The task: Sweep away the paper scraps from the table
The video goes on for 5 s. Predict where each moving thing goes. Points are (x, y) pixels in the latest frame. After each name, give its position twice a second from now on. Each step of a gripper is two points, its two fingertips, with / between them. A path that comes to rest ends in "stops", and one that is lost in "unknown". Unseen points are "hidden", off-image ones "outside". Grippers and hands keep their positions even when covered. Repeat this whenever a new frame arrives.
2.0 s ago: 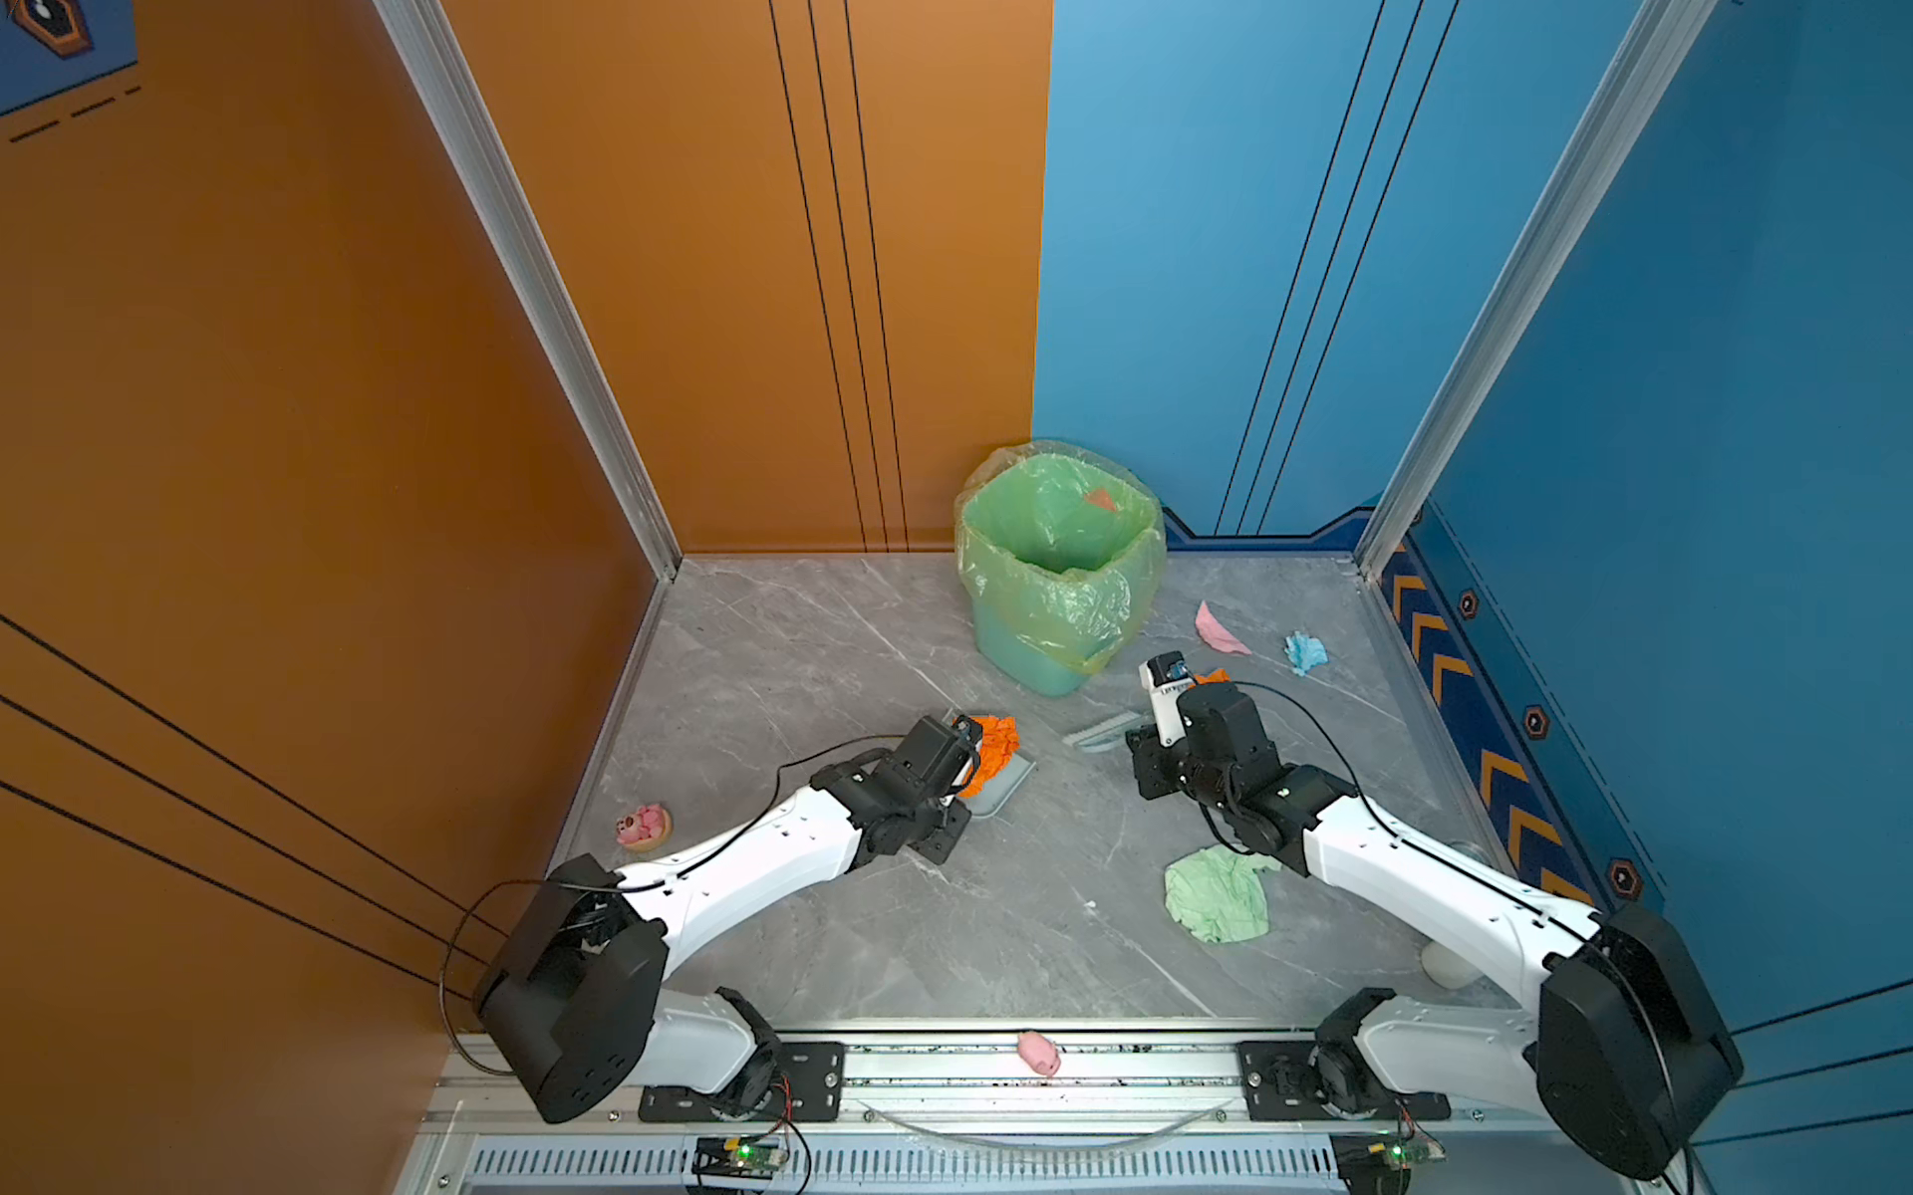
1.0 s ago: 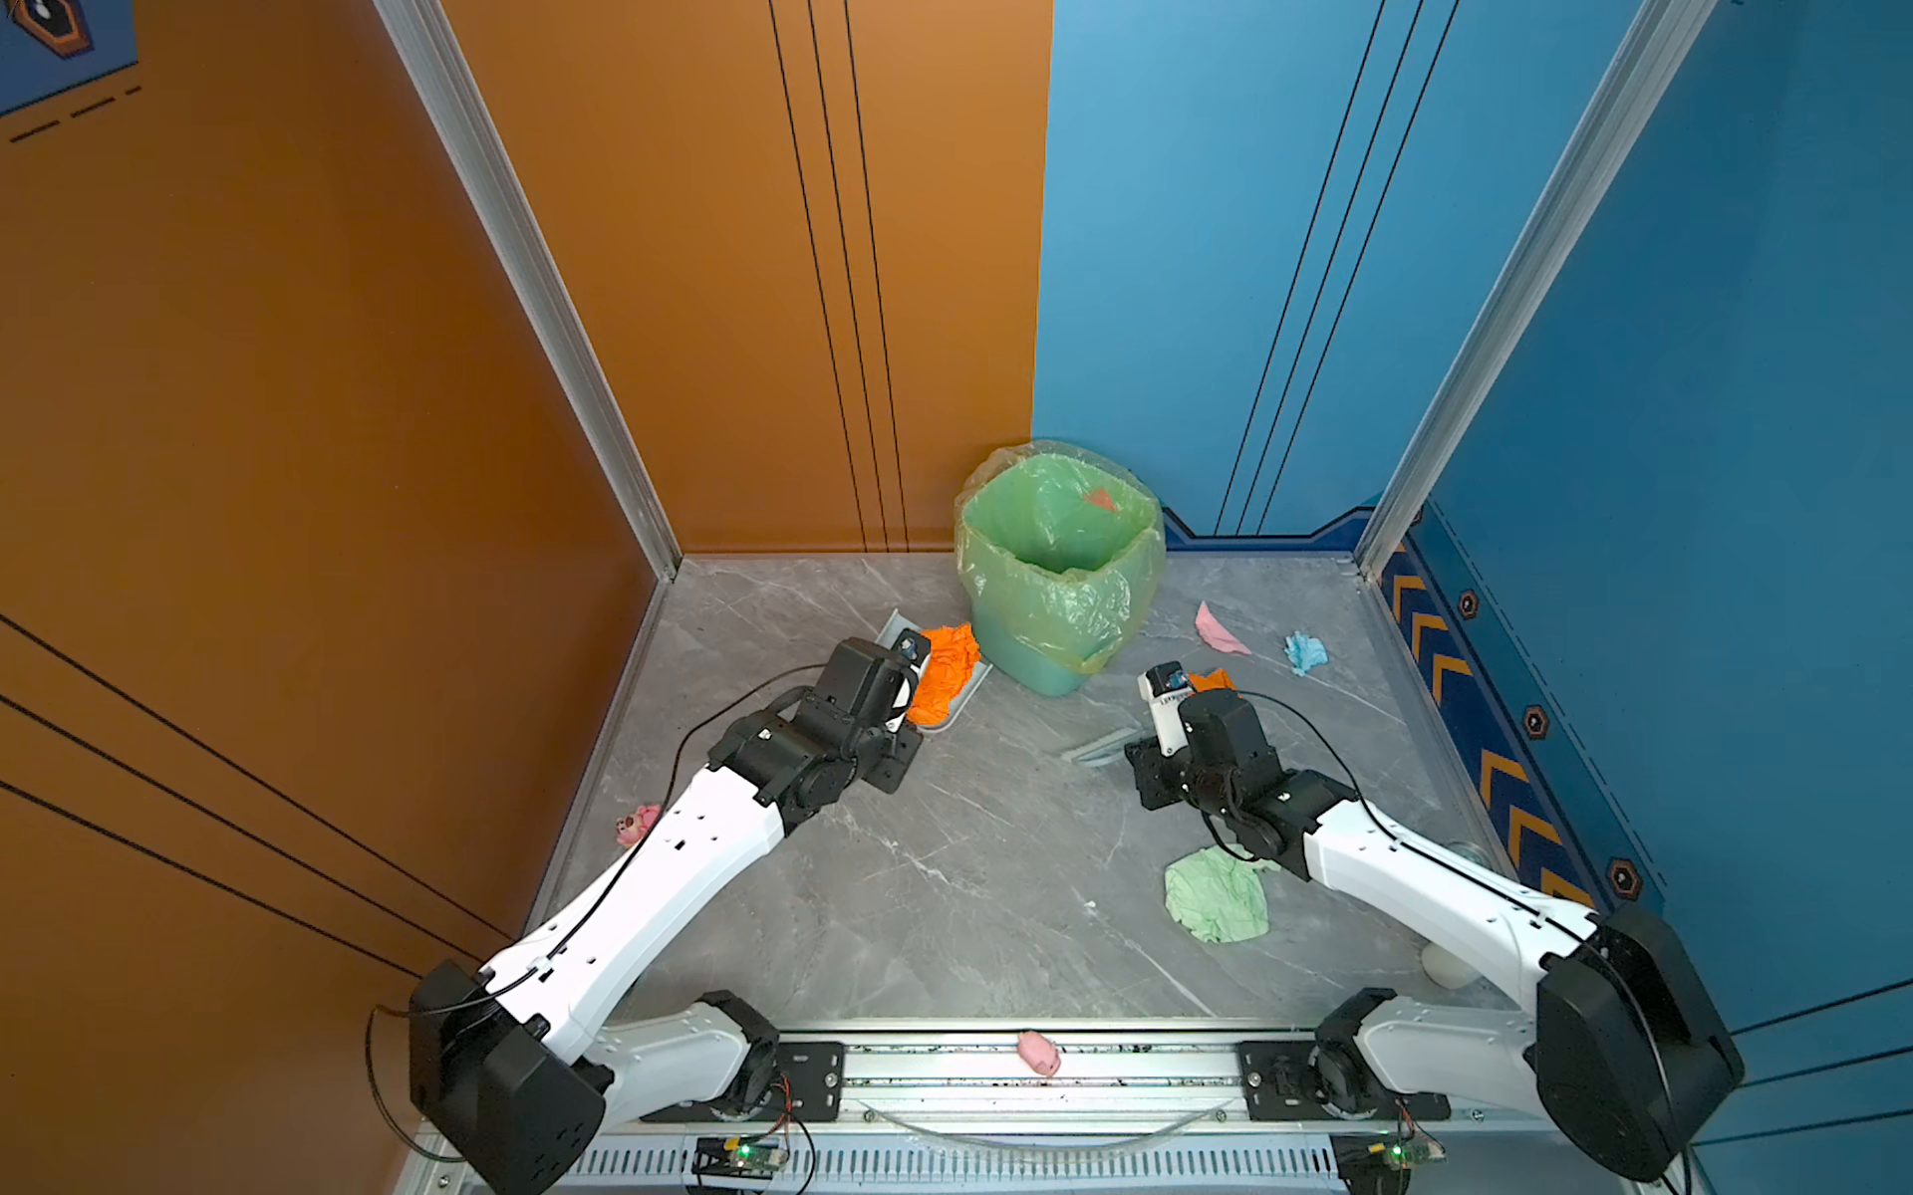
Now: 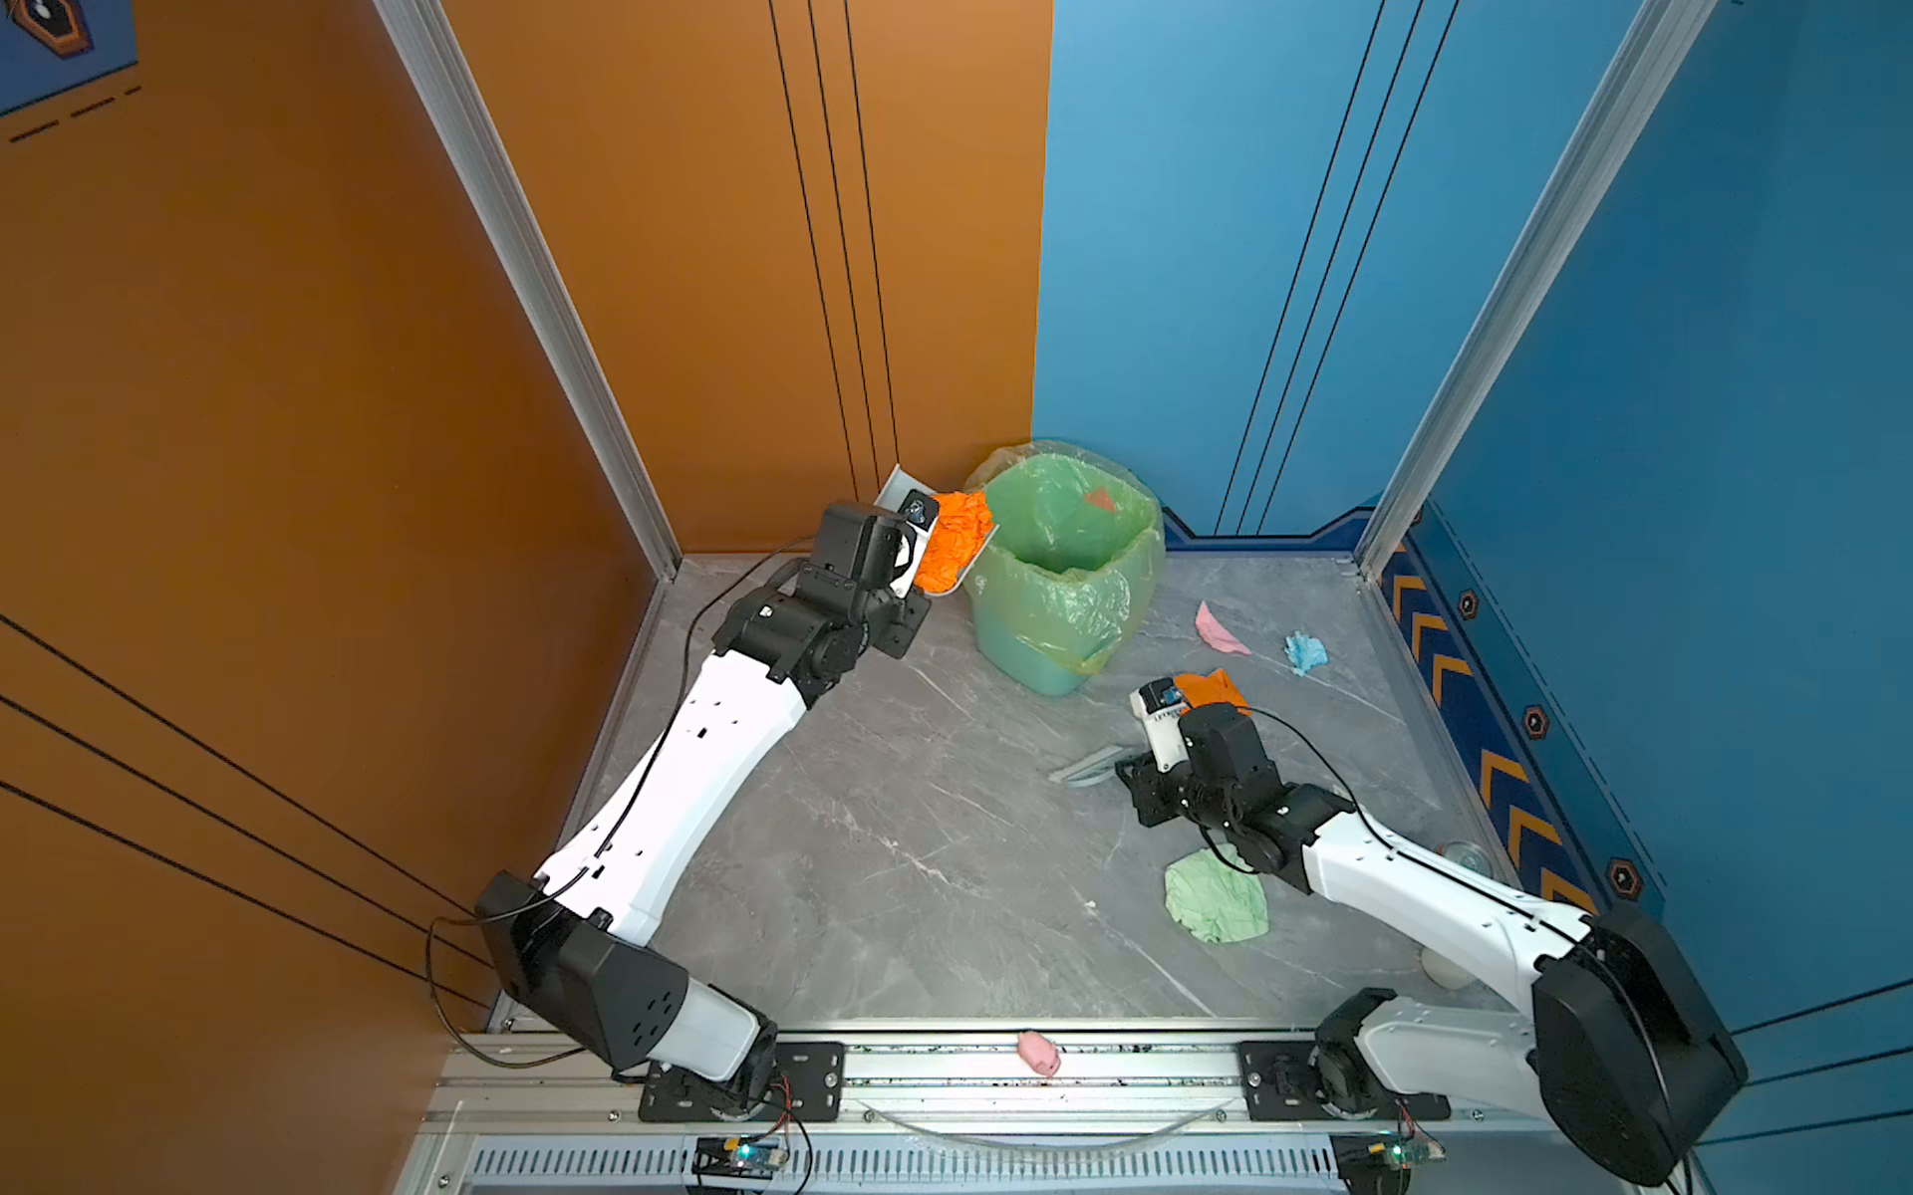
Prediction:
grey-blue dustpan: (936, 532) (965, 478) (990, 451) (1019, 436) (1040, 448) (1043, 457) (1049, 466) (1049, 475) (1046, 466) (1019, 429) (974, 376)
crumpled orange paper scrap: (953, 541) (983, 487) (1013, 467) (1043, 454) (1063, 465) (1067, 475) (1070, 481) (1070, 490) (1085, 529) hidden hidden
robot's left gripper: (884, 583)/(899, 592) (911, 526)/(926, 535) (942, 497)/(955, 507) (970, 474)/(981, 485) (989, 476)/(995, 491) (986, 472)/(989, 487) (993, 473)/(993, 488) (990, 474)/(989, 489) (985, 459)/(982, 474) (968, 441)/(969, 456) (922, 422)/(931, 437)
robot's right gripper: (1118, 768)/(1130, 764) (1125, 777)/(1137, 772) (1132, 781)/(1145, 777) (1145, 788)/(1158, 783) (1154, 783)/(1167, 779) (1150, 788)/(1162, 784) (1142, 786)/(1154, 782) stops

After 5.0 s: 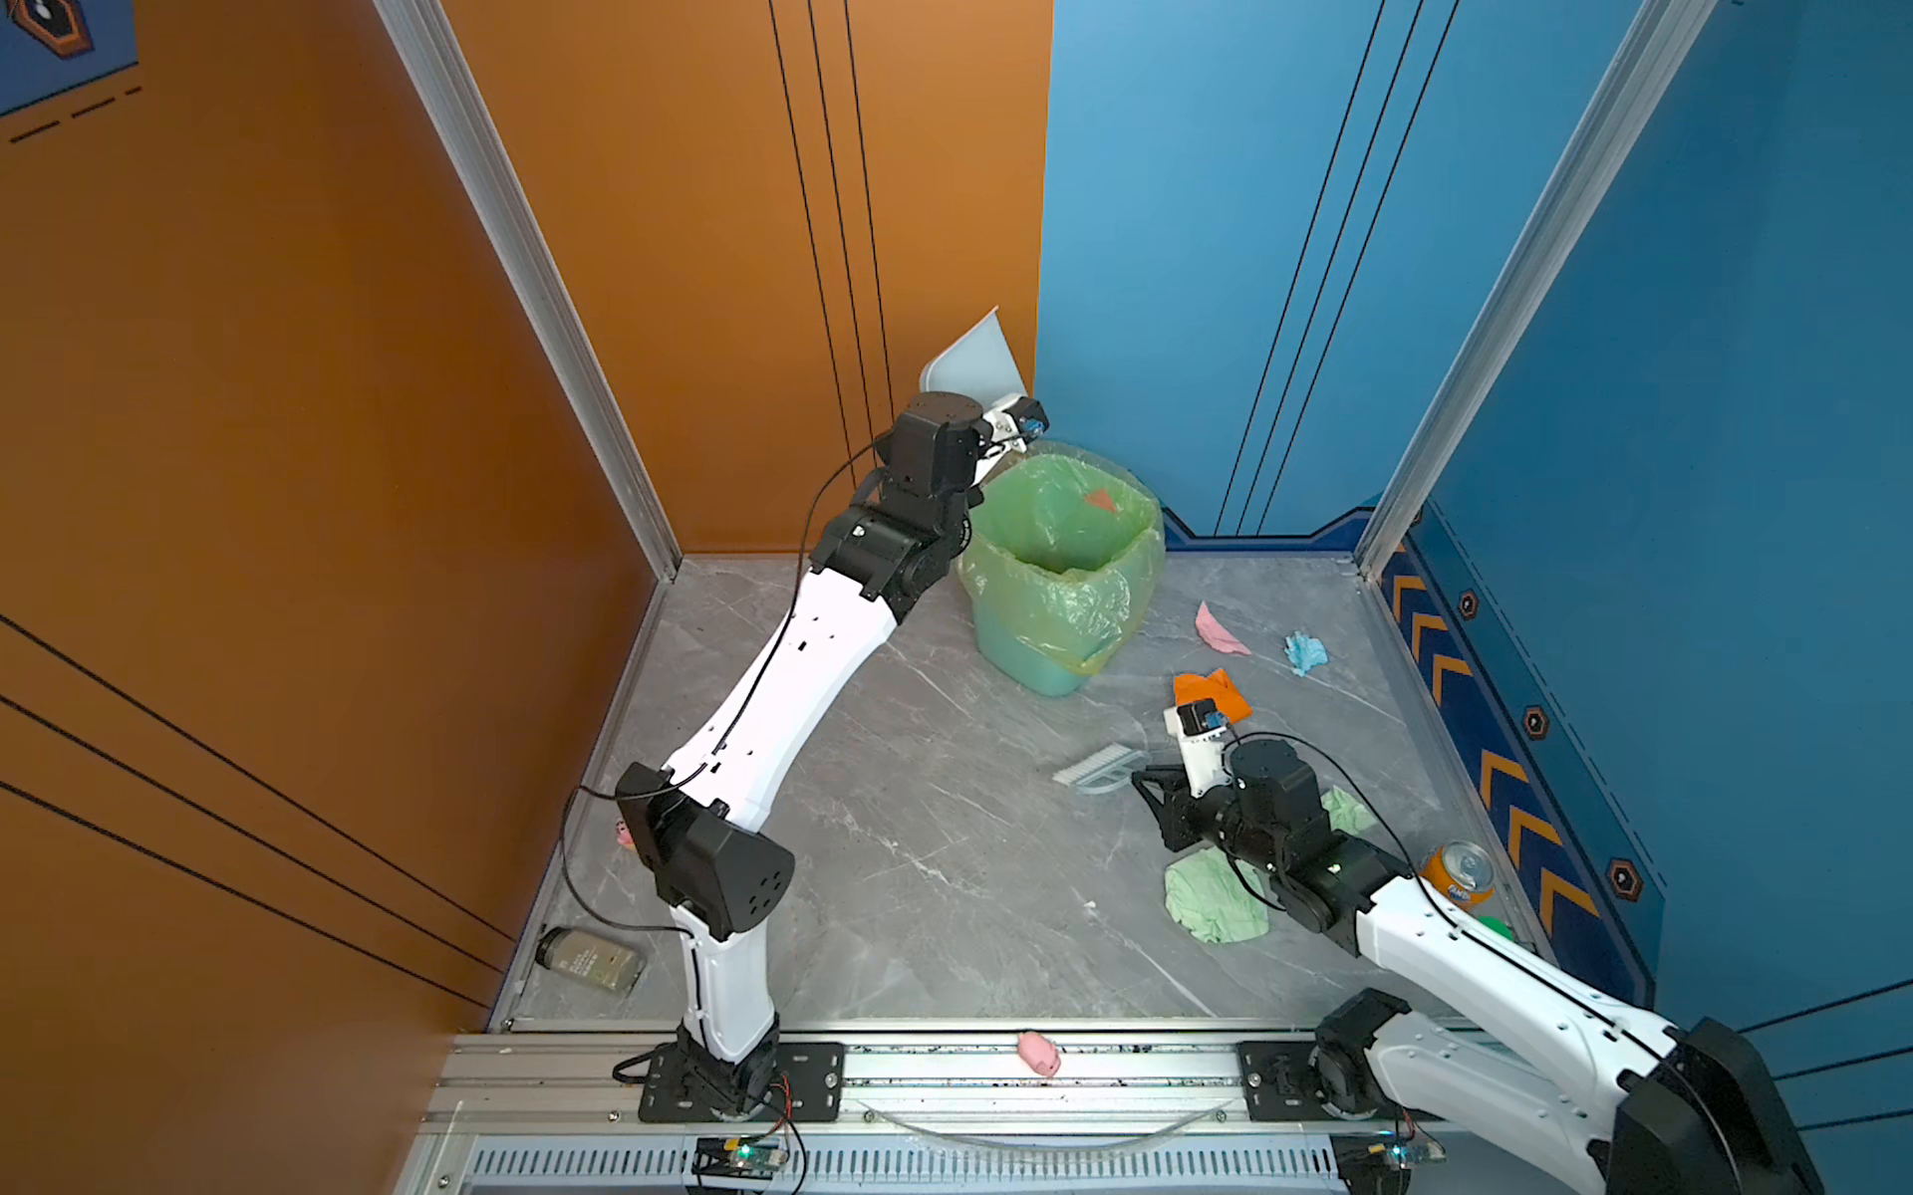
grey-blue dustpan: (974, 376) (945, 493) (900, 592) (912, 673) (971, 738) (991, 759) (1000, 777) (1021, 809) (1033, 829) stops
small hand brush: (1112, 765) (1133, 759) (1178, 792) (1209, 862) (1202, 857) (1164, 762) (1184, 746) (1192, 747) (1181, 755) (1147, 761) (1109, 787)
large light green paper scrap: (1216, 893) (1216, 893) (1216, 893) (1216, 892) (1214, 887) (1151, 784) (1135, 775) (1131, 774) (1127, 774) (1091, 777) (1052, 804)
robot's left gripper: (922, 422)/(931, 437) (894, 538)/(907, 549) (858, 640)/(872, 648) (868, 723)/(882, 730) (920, 772)/(933, 781) (934, 785)/(946, 794) (947, 802)/(958, 812) (970, 831)/(981, 842) (977, 850)/(987, 861) stops
robot's right gripper: (1134, 777)/(1146, 773) (1156, 763)/(1169, 760) (1189, 783)/(1205, 781) (1217, 857)/(1234, 855) (1193, 839)/(1209, 837) (1142, 749)/(1155, 747) (1183, 731)/(1197, 730) (1205, 734)/(1220, 735) (1177, 756)/(1192, 755) (1137, 771)/(1150, 768) (1100, 797)/(1112, 792)

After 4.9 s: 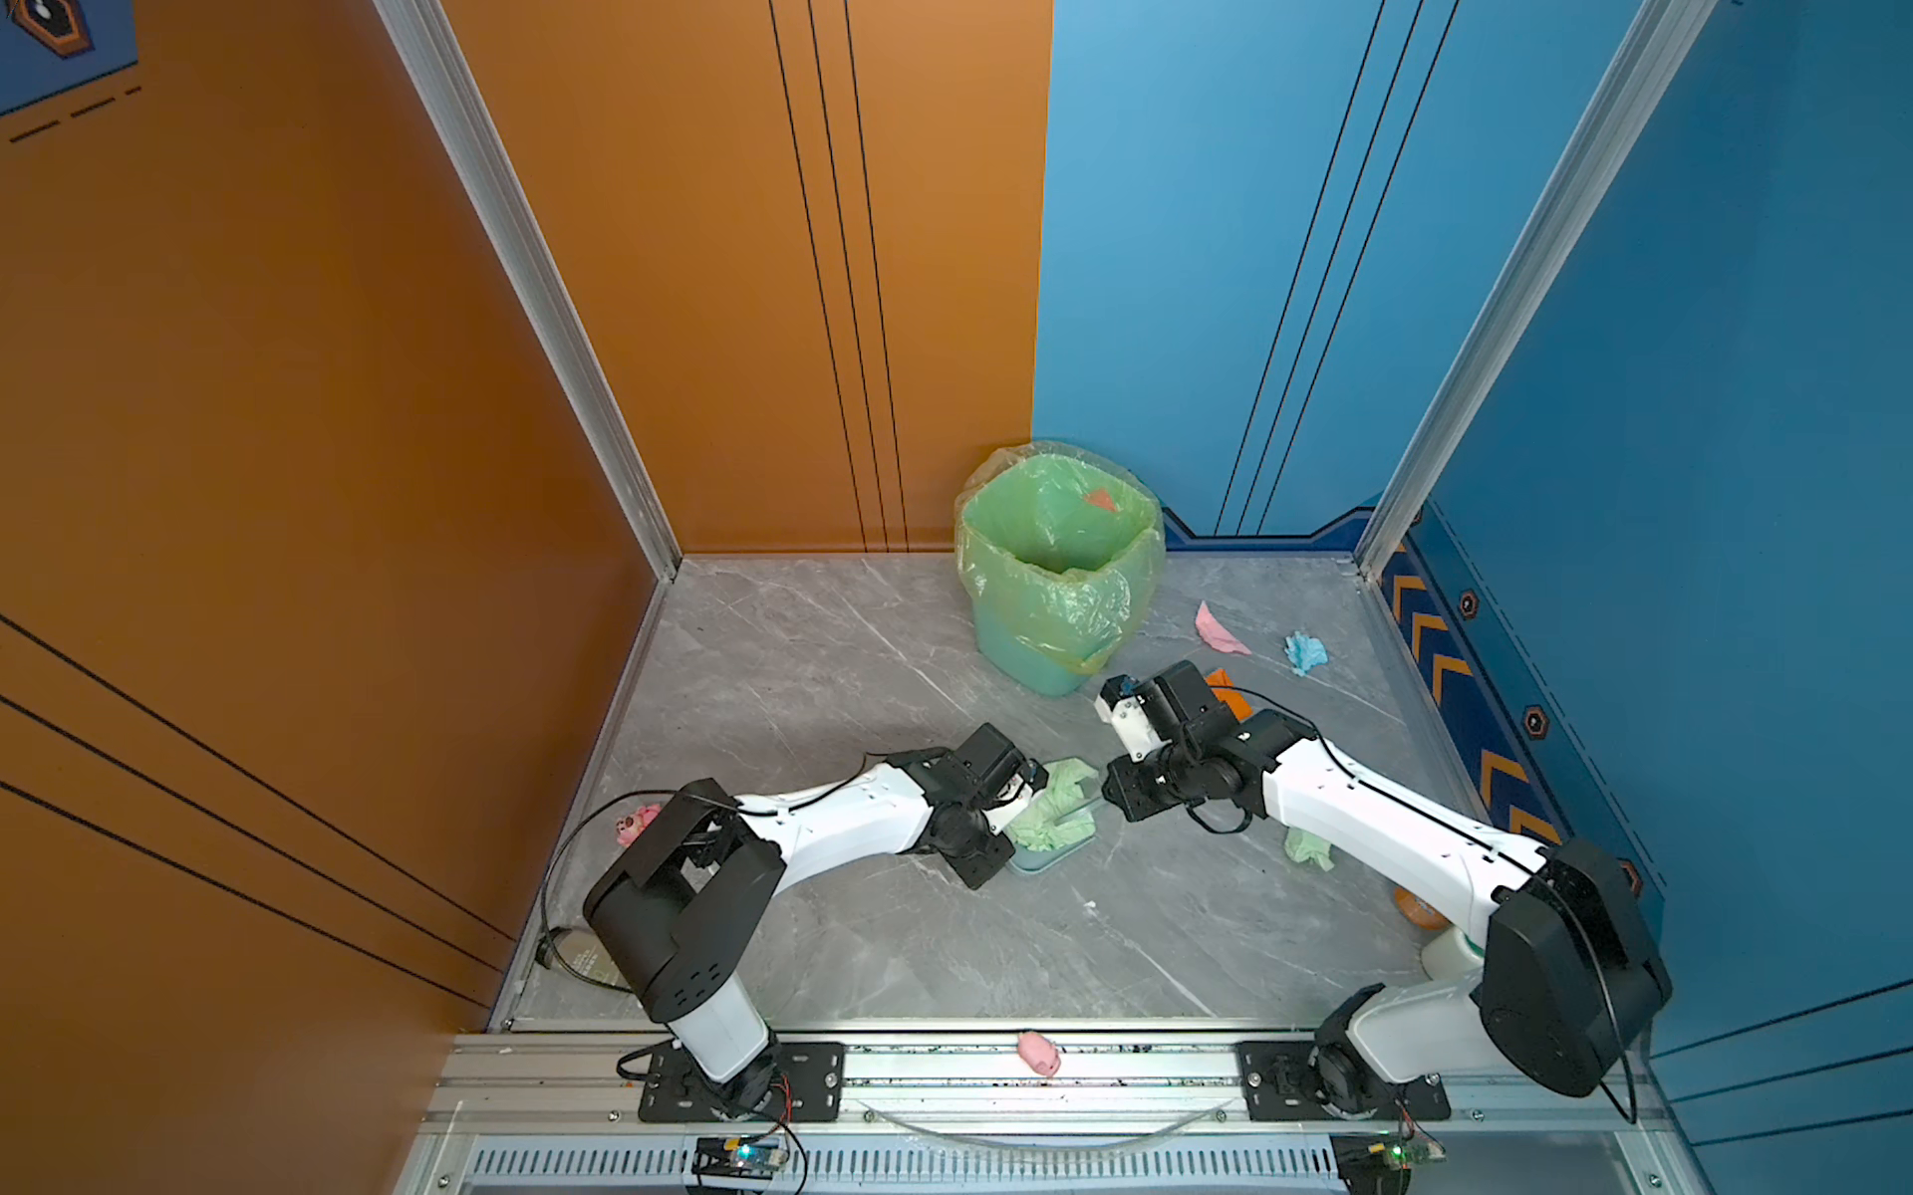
grey-blue dustpan: (1043, 828) (1041, 819) (1037, 798) (1027, 755) (995, 694) (951, 625) (943, 560) (958, 513) (971, 485) (986, 467) (1013, 456)
small hand brush: (1106, 789) (1123, 778) (1148, 763) (1161, 759) (1158, 764) (1151, 767) (1144, 770) stops
large light green paper scrap: (1052, 804) (1050, 804) (1044, 784) (1033, 740) (1003, 680) (961, 612) (954, 546) (967, 500) (980, 474) (998, 457) (1028, 452)
robot's left gripper: (983, 851)/(993, 862) (988, 845)/(998, 856) (981, 824)/(992, 836) (974, 784)/(985, 795) (930, 733)/(944, 744) (882, 676)/(897, 685) (886, 614)/(901, 622) (908, 560)/(923, 568) (920, 534)/(934, 542) (937, 515)/(951, 524) (965, 495)/(978, 506)
robot's right gripper: (1105, 794)/(1117, 789) (1123, 775)/(1135, 771) (1165, 755)/(1179, 752) (1178, 753)/(1191, 751) (1173, 758)/(1186, 756) (1164, 759)/(1177, 757) (1158, 760)/(1171, 758) stops

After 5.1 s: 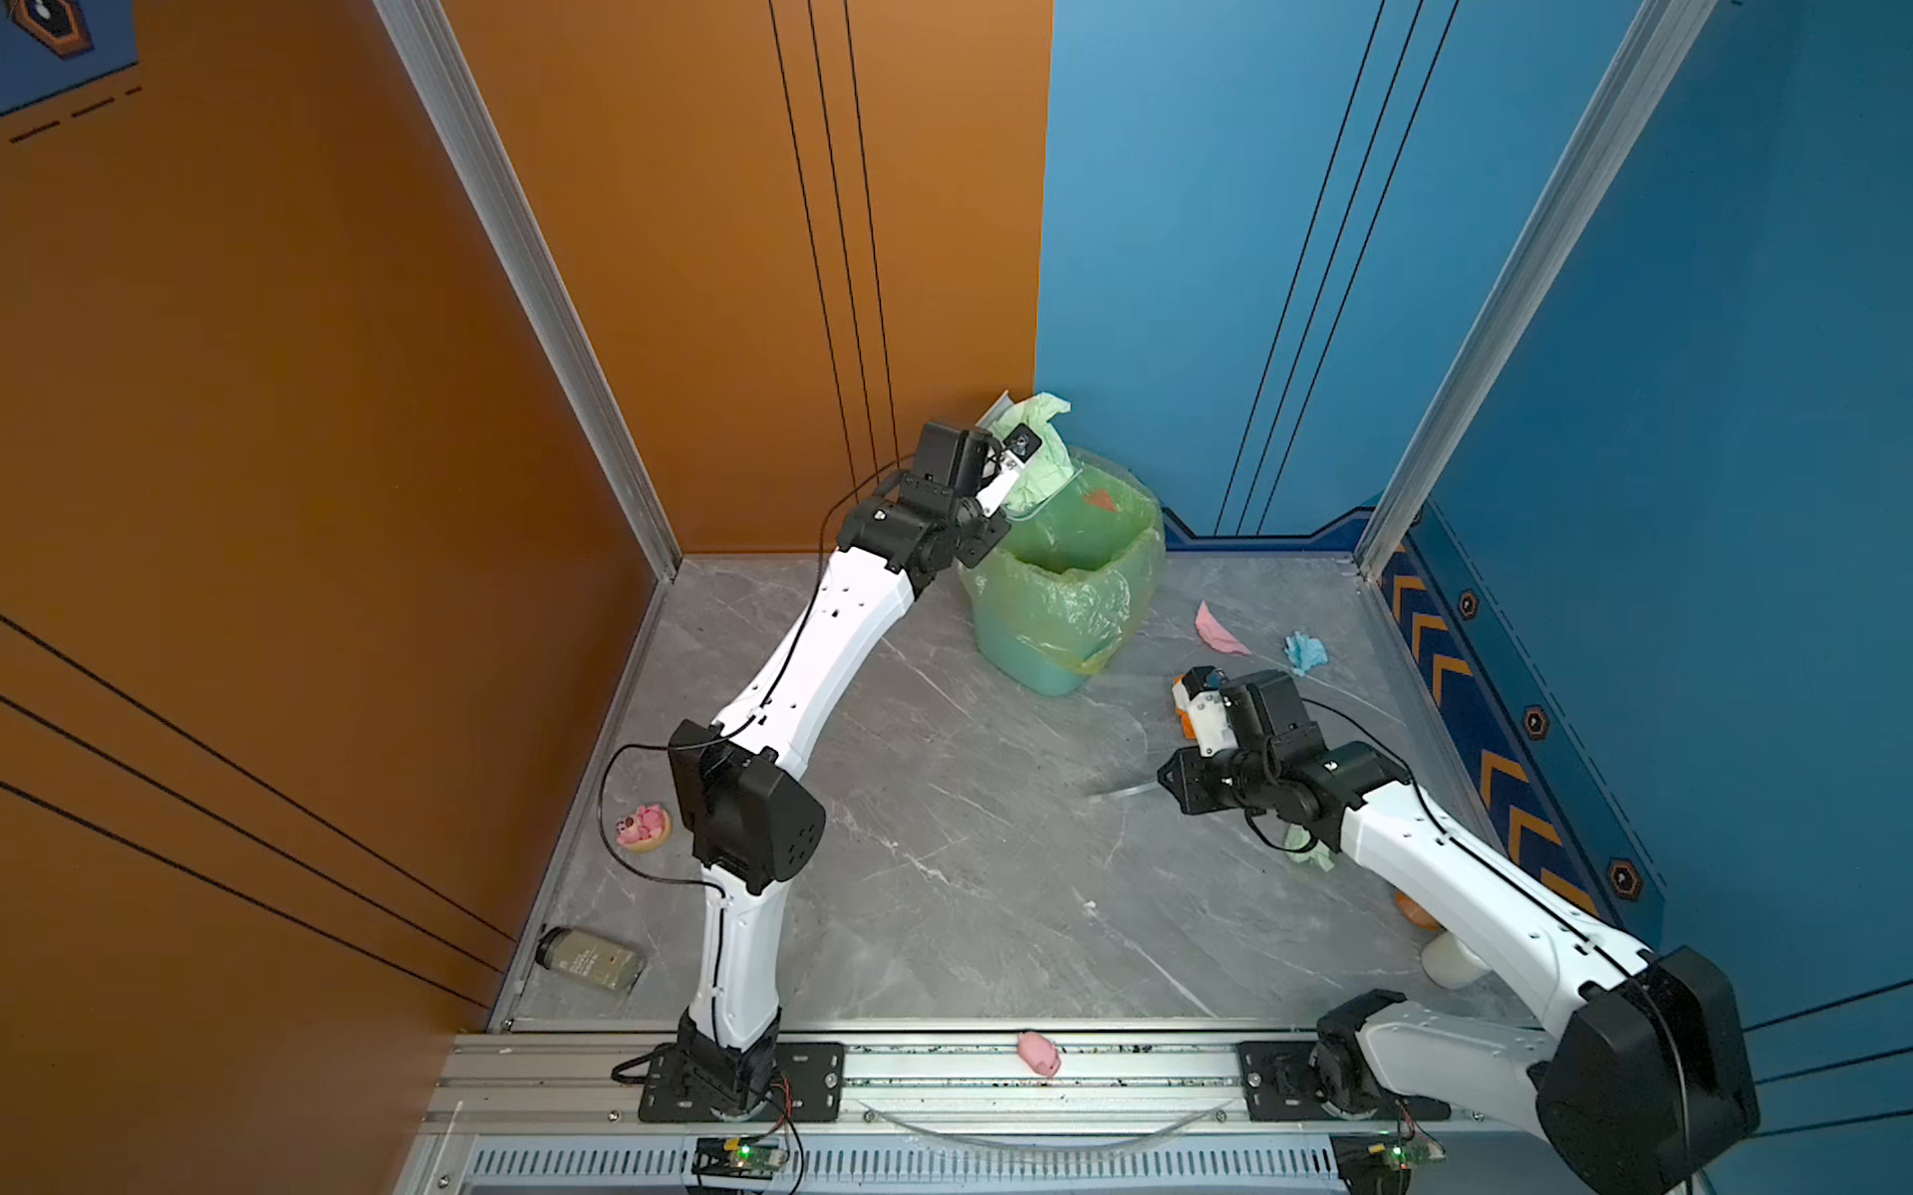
grey-blue dustpan: (1019, 454) (1038, 463) (1046, 462) (1037, 446) (1021, 421) (992, 453) (964, 525) (961, 610) (983, 695) (1013, 744) (1045, 772)
small hand brush: (1148, 786) (1148, 789) (1148, 791) (1150, 790) (1157, 783) (1179, 766) (1231, 743) (1278, 721) (1280, 703) (1264, 700) (1255, 702)
large light green paper scrap: (1034, 451) (1064, 496) (1082, 523) hidden hidden hidden hidden hidden hidden hidden hidden
robot's left gripper: (969, 496)/(980, 507) (983, 493)/(991, 507) (987, 482)/(991, 497) (983, 473)/(987, 487) (963, 451)/(971, 465) (938, 491)/(950, 503) (911, 569)/(925, 579) (917, 656)/(931, 665) (944, 745)/(957, 754) (966, 778)/(978, 788) (1006, 806)/(1016, 816)
robot's right gripper: (1160, 777)/(1173, 774) (1161, 778)/(1174, 776) (1164, 783)/(1176, 781) (1164, 784)/(1176, 781) (1172, 774)/(1186, 773) (1187, 768)/(1201, 767) (1241, 745)/(1256, 748) (1292, 729)/(1307, 735) (1290, 703)/(1304, 710) (1276, 694)/(1290, 701) (1267, 700)/(1281, 706)

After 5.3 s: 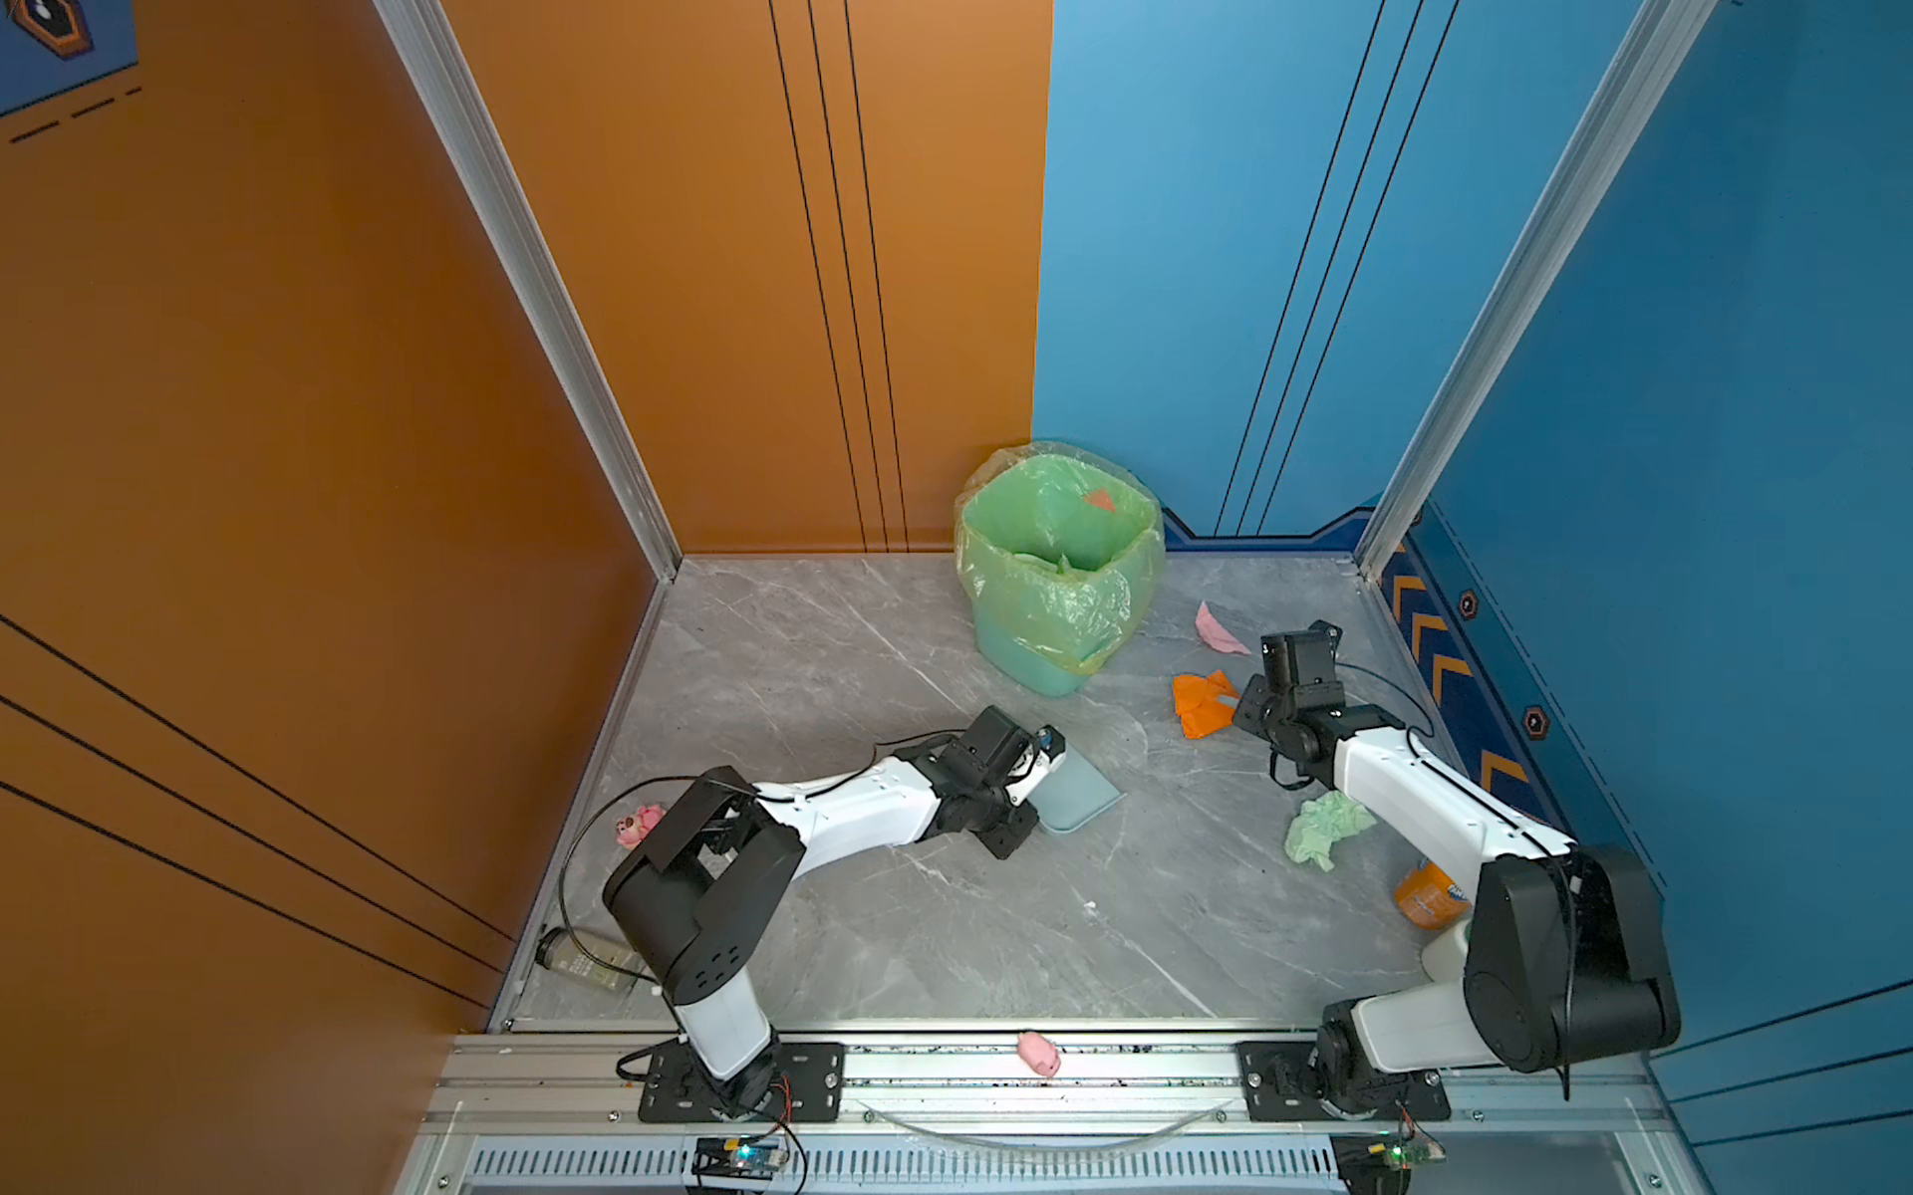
grey-blue dustpan: (1064, 789) (1074, 799) (1079, 801) (1082, 801) (1082, 801) (1082, 801) (1082, 801) (1077, 799) (1073, 783) (1073, 762) (1044, 725)
small hand brush: (1252, 702) (1215, 719) (1179, 750) (1164, 759) (1176, 742) (1173, 747) (1161, 756) (1164, 752) stops
folded orange paper scrap: (1205, 702) (1175, 707) (1136, 739) (1110, 765) (1106, 772) (1101, 779) (1089, 793) (1079, 799) (1074, 783) (1070, 762) (1041, 727)
robot's left gripper: (1017, 815)/(1027, 825) (1026, 823)/(1036, 834) (1029, 825)/(1039, 836) (1029, 825)/(1039, 836) (1029, 825)/(1039, 836) (1028, 825)/(1038, 836) (1029, 825)/(1039, 836) (1028, 823)/(1038, 833) (1021, 809)/(1031, 820) (1012, 785)/(1023, 796) (984, 755)/(996, 767)
robot's right gripper: (1263, 703)/(1277, 709) (1221, 722)/(1235, 727) (1183, 757)/(1198, 759) (1165, 762)/(1179, 761) (1194, 741)/(1208, 742) (1177, 743)/(1191, 744) (1155, 765)/(1169, 764) (1175, 748)/(1189, 748) (1197, 743)/(1211, 744) stops

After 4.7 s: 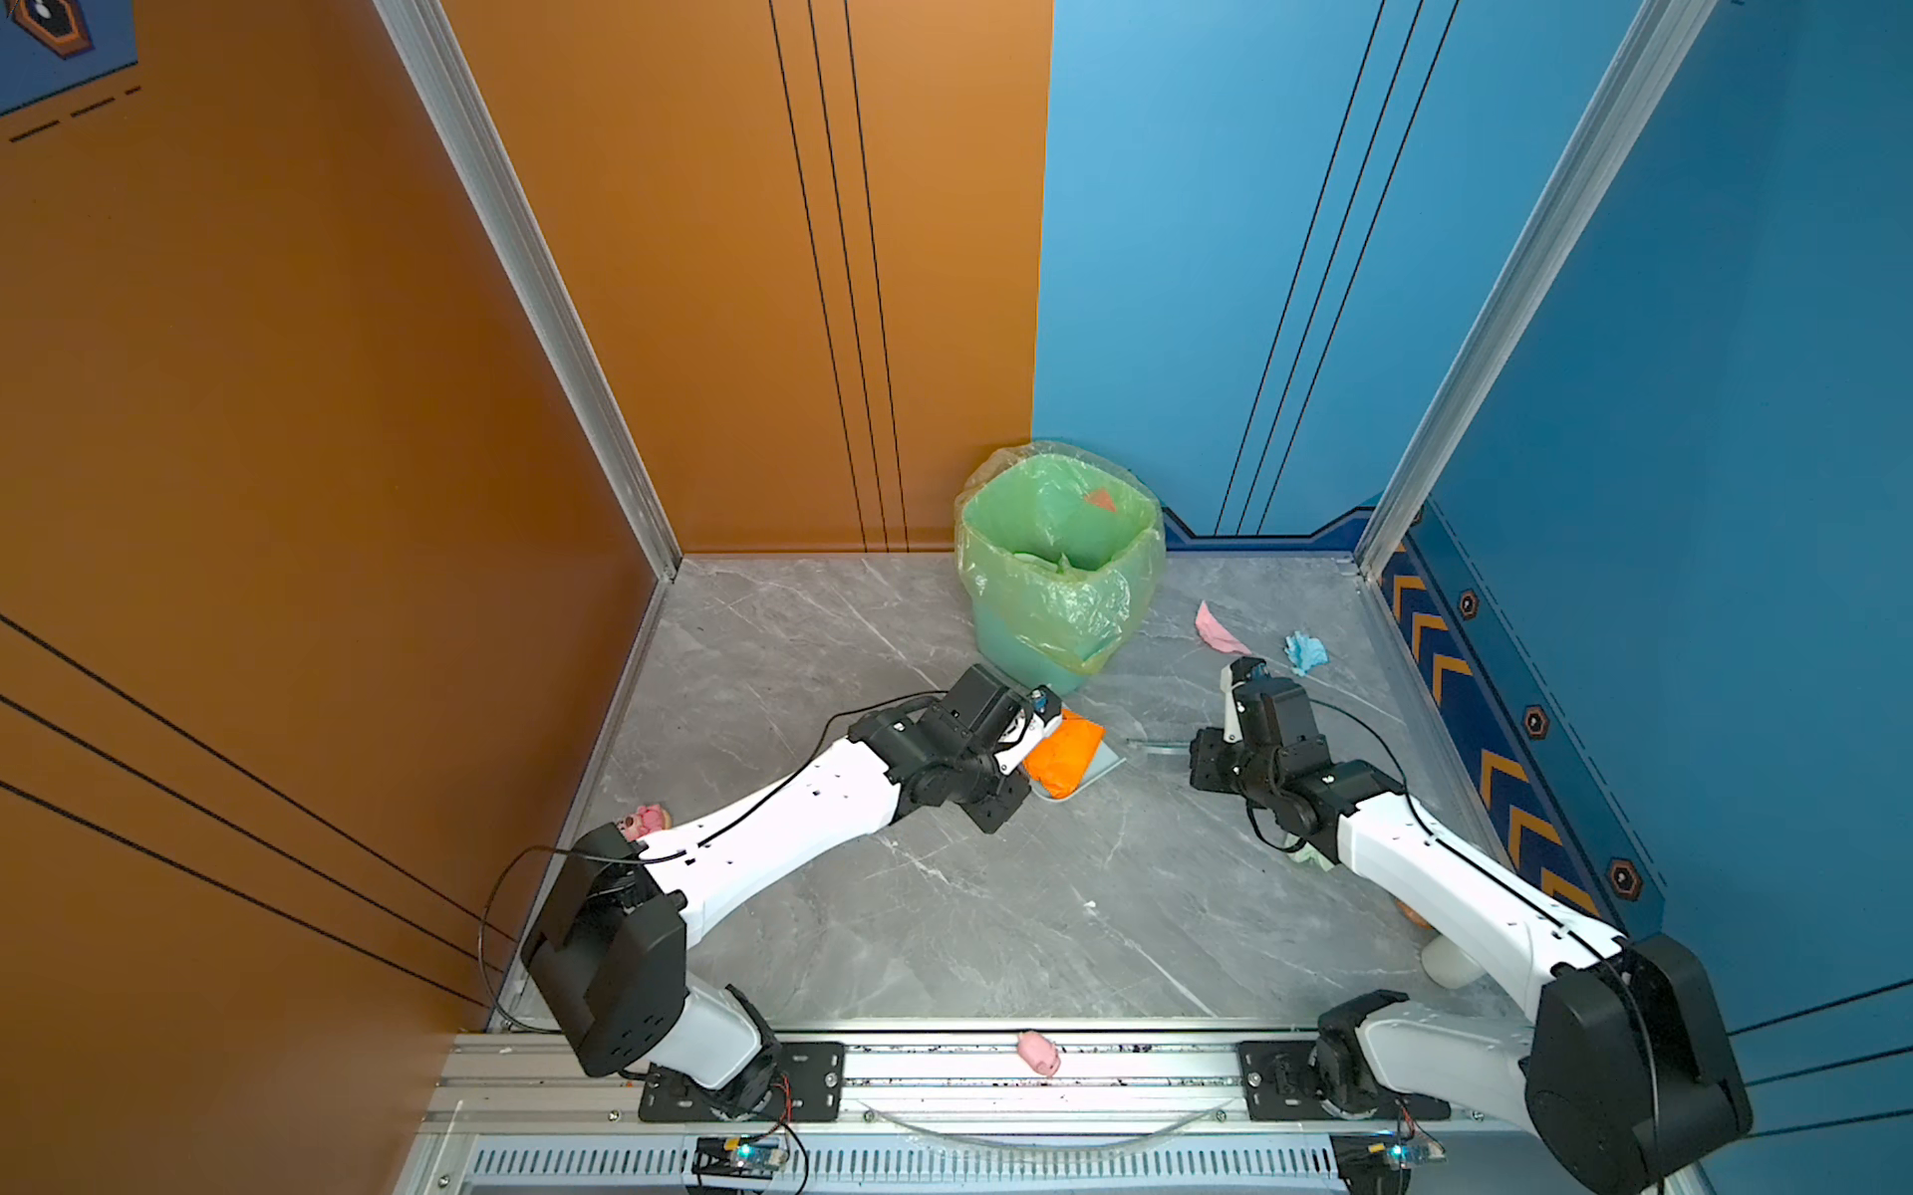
grey-blue dustpan: (1064, 753) (1034, 711) (995, 654) (978, 612) (971, 559) (975, 522) (986, 490) (997, 478) (1007, 475) (1017, 472) (1026, 468)
folded orange paper scrap: (1061, 753) (1031, 714) (995, 660) (975, 619) (968, 568) (975, 533) (986, 505) (1000, 490) (1014, 490) (1027, 489) (1041, 484)
robot's left gripper: (1003, 779)/(1014, 790) (972, 745)/(984, 756) (935, 703)/(950, 713) (911, 664)/(926, 674) (913, 611)/(928, 621) (916, 564)/(931, 573) (929, 541)/(943, 551) (942, 517)/(955, 527) (950, 494)/(961, 507) (960, 497)/(968, 511) (974, 490)/(978, 505)

